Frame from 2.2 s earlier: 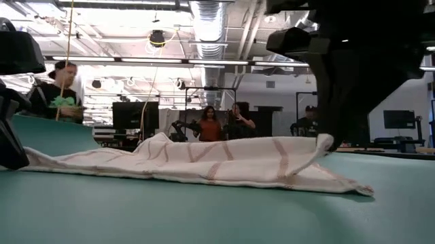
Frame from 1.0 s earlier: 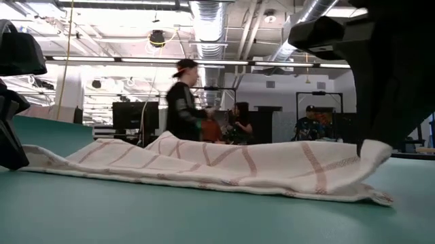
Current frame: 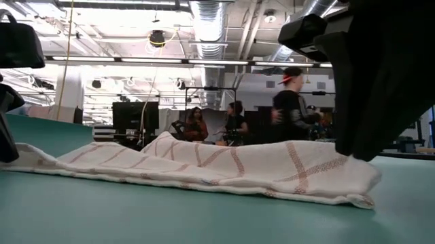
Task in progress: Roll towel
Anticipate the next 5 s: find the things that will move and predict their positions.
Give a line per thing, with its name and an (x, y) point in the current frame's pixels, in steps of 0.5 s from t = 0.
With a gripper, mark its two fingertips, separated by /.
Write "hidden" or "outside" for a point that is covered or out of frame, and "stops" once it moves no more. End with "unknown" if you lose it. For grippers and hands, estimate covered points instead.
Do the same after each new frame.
white towel with red checks: (216, 168) (215, 168) (215, 168) (215, 168) (215, 168) (215, 168) (214, 168) (207, 166) (201, 165) stops
robot's left gripper: (7, 161)/(7, 161) (28, 148)/(28, 148) (27, 136)/(27, 136) (24, 117)/(22, 117) (29, 131)/(13, 134) (35, 139)/(20, 143) (34, 153)/(31, 154) (50, 125)/(50, 125) (45, 122)/(45, 122) (51, 122)/(51, 122) (43, 125)/(43, 125)
robot's right gripper: (367, 155)/(346, 149) (371, 155)/(351, 149) (377, 155)/(357, 149) (362, 150)/(346, 144) (362, 150)/(346, 144) (358, 150)/(342, 144) (358, 150)/(342, 144) (354, 150)/(339, 145) (353, 150)/(339, 144) (341, 153)/(327, 147) (364, 193)/(347, 185)

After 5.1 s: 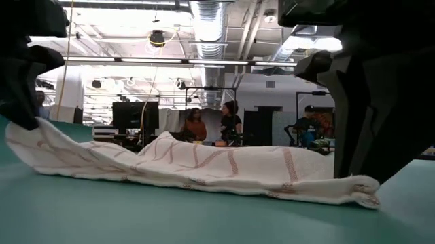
white towel with red checks: (201, 167) (204, 169) (204, 170) (206, 170) (211, 171) (221, 173) (221, 173) (219, 173) (219, 174) (212, 174) (211, 174)
robot's left gripper: (34, 128)/(34, 128) (67, 79)/(66, 79) (80, 121)/(80, 121) (39, 169)/(39, 169) (17, 177)/(17, 177) (10, 176)/(10, 176) (17, 173)/(17, 173) (18, 173)/(18, 173) (16, 174)/(16, 174) outside outside
robot's right gripper: (363, 193)/(347, 185) (361, 193)/(344, 184) (361, 193)/(344, 184) (355, 192)/(340, 184) (308, 114)/(299, 111) (332, 62)/(301, 75) (391, 170)/(330, 152) (408, 202)/(349, 172) outside/(374, 214) (407, 240)/(402, 236) outside

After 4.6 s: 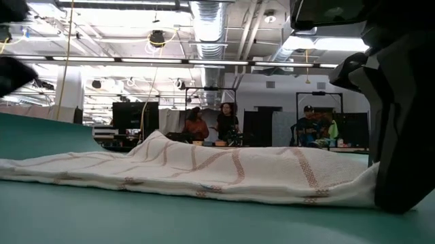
white towel with red checks: (211, 174) (211, 174) (211, 174) (211, 174) (200, 157) (197, 91) (201, 62) (216, 70) (216, 73) (216, 74) (221, 87)
robot's left gripper: outside outside outside outside outside outside outside outside outside (132, 10)/(132, 10) (73, 0)/(73, 0)
robot's right gripper: (411, 242)/(406, 238) outside outside outside (375, 177)/(372, 176) outside outside outside outside outside outside

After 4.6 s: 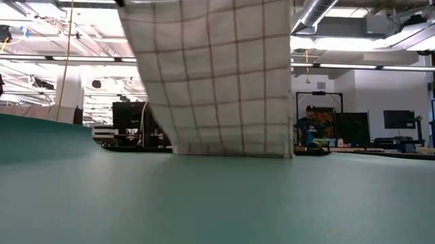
white towel with red checks: (216, 75) (222, 90) (228, 106) (233, 122) (233, 135) (236, 141) (238, 147) (241, 153) (240, 156) stops
robot's left gripper: (124, 7)/(124, 7) (59, 8)/(59, 8) (118, 59)/(118, 59) (150, 74)/(150, 74) (146, 103)/(146, 103) (151, 114)/(151, 114) (152, 124)/(152, 124) (158, 122)/(159, 123) (171, 111)/(172, 111) (185, 56)/(184, 49) outside
robot's right gripper: outside outside (315, 34)/(316, 34) (312, 60)/(312, 59) (304, 87)/(305, 87) (293, 94)/(294, 94) (294, 117)/(295, 117) (300, 129)/(302, 128) (298, 130)/(303, 127) (273, 73)/(283, 73) (182, 75)/(183, 75)

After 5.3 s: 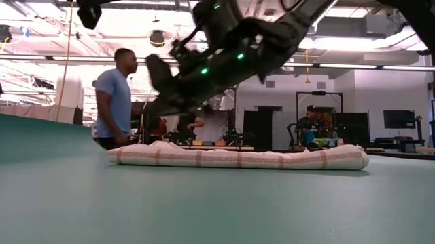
robot's left gripper: outside (119, 8)/(119, 8) (119, 10)/(119, 10) (118, 17)/(118, 17) (117, 19)/(117, 19) (116, 22)/(116, 22) (115, 24)/(115, 24) (107, 36)/(107, 36) (103, 36)/(102, 34) (96, 48)/(91, 40) (96, 54)/(92, 46)
robot's right gripper: (149, 110)/(149, 110) (144, 153)/(144, 153) (152, 116)/(152, 116) (163, 157)/(163, 157) (169, 137)/(169, 137) (165, 124)/(166, 124) (175, 150)/(175, 150) (161, 89)/(163, 89) (106, 93)/(117, 92) (120, 157)/(140, 144) (141, 162)/(143, 161)

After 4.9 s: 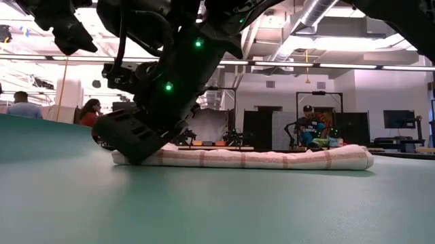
white towel with red checks: (243, 158) (245, 172) (247, 186) (248, 198) (273, 167) (254, 191) (253, 195) (230, 180) (206, 169) (198, 170) (198, 171)
robot's left gripper: (96, 50)/(92, 42) (119, 66)/(115, 61) (128, 64)/(116, 59) (131, 154)/(113, 153) (90, 212)/(89, 212) (99, 209)/(99, 209) (103, 204)/(103, 204) (95, 202)/(95, 202) (109, 159)/(109, 159) (122, 124)/(112, 119) (149, 95)/(148, 95)
robot's right gripper: (137, 162)/(145, 156) (129, 153)/(130, 153) (312, 226)/(309, 223) outside outside (387, 72)/(387, 72) (321, 163)/(321, 163) (250, 170)/(250, 170) (247, 70)/(247, 70) (361, 2)/(327, 28) (300, 110)/(279, 114)

